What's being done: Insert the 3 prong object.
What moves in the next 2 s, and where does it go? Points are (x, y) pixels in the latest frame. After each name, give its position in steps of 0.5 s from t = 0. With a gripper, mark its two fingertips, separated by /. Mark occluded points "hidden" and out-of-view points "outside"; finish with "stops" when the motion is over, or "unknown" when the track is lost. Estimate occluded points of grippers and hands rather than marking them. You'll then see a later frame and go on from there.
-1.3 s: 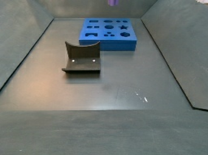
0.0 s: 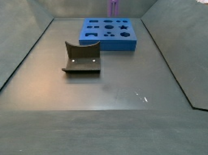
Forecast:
purple three-prong peg: (113, 8) (112, 11) (111, 14) (110, 17) (110, 17)
robot gripper: outside outside outside (105, 4)/(119, 5) (105, 8)/(118, 9)

